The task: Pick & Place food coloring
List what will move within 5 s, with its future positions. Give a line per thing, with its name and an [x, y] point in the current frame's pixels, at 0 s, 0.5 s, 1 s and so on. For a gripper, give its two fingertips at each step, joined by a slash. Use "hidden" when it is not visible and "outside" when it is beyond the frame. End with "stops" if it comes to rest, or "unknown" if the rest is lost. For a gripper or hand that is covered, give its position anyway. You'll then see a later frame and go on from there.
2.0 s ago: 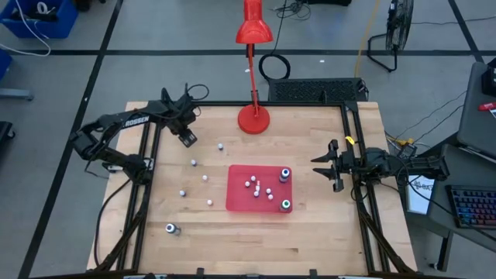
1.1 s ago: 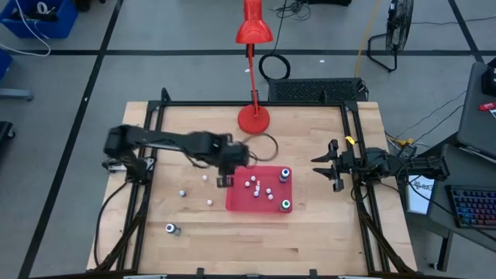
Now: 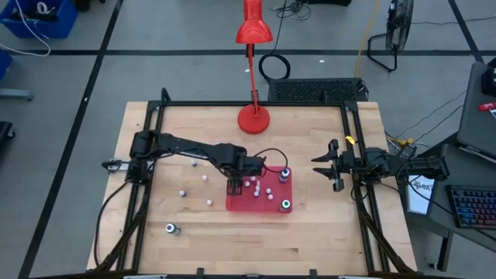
robot's left gripper: [237, 168]/[237, 180] [213, 170]/[218, 188] [180, 201]/[195, 214] [165, 217]/[184, 224] [164, 225]/[182, 231] [165, 225]/[182, 231] [165, 225]/[182, 232] [170, 228]/[177, 231] [187, 219]/[194, 223] [220, 187]/[226, 193] [233, 193]/[237, 199]

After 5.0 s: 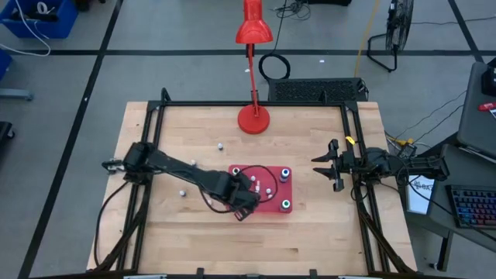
robot's left gripper: [233, 193]/[237, 199] [229, 199]/[235, 207] [230, 200]/[236, 208] [223, 176]/[231, 185] [212, 135]/[223, 145] [213, 136]/[223, 145] [216, 140]/[225, 148] stops

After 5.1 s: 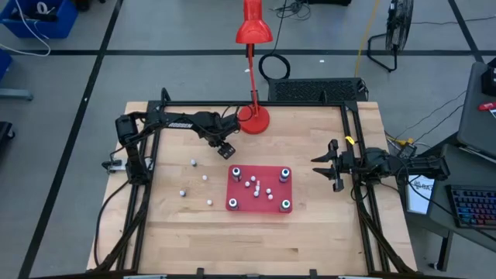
robot's left gripper: [216, 142]/[224, 150] [219, 145]/[221, 147] [223, 151]/[225, 154] [245, 171]/[246, 175] [247, 191]/[248, 195] [248, 195]/[248, 198] [247, 197]/[248, 201] [247, 198]/[248, 201] [246, 198]/[247, 202] [246, 197]/[248, 204] [247, 184]/[250, 195]

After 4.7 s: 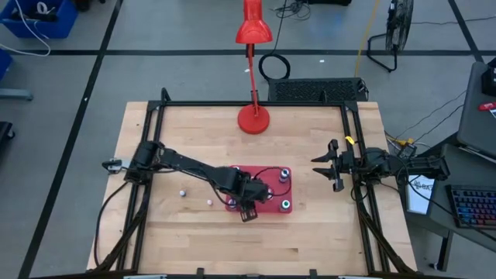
robot's left gripper: [250, 195]/[252, 204] [223, 174]/[228, 184] [195, 161]/[205, 171] [191, 159]/[200, 167] [191, 159]/[199, 166] [190, 159]/[198, 167] [195, 162]/[197, 164] [237, 151]/[239, 154] [260, 157]/[261, 160] [263, 174]/[263, 178] [264, 182]/[264, 185]

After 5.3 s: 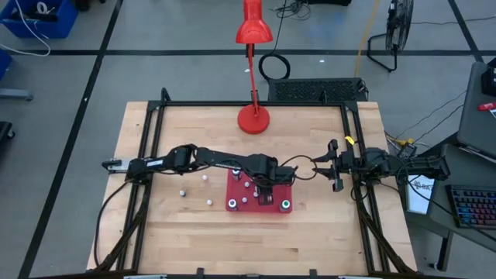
robot's left gripper: [264, 181]/[264, 188] [265, 176]/[265, 185] [243, 177]/[244, 188] [221, 187]/[227, 204] [206, 194]/[211, 209] [205, 195]/[210, 209] [208, 194]/[213, 207] [208, 195]/[213, 207] [210, 199]/[211, 202] [211, 194]/[212, 197] [265, 198]/[265, 202]

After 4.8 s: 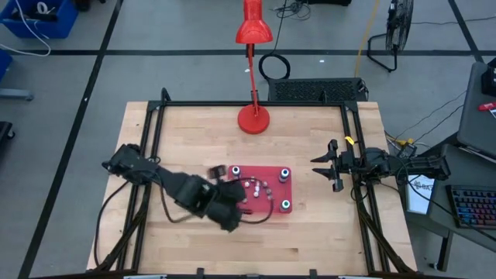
robot's left gripper: [239, 191]/[240, 195] [269, 187]/[269, 190] [266, 200]/[266, 203] [265, 204]/[265, 207] [265, 201]/[264, 213] [266, 192]/[266, 206] [225, 159]/[229, 172] [196, 164]/[205, 172] [202, 170]/[210, 176] [204, 174]/[211, 180] [201, 174]/[209, 179]

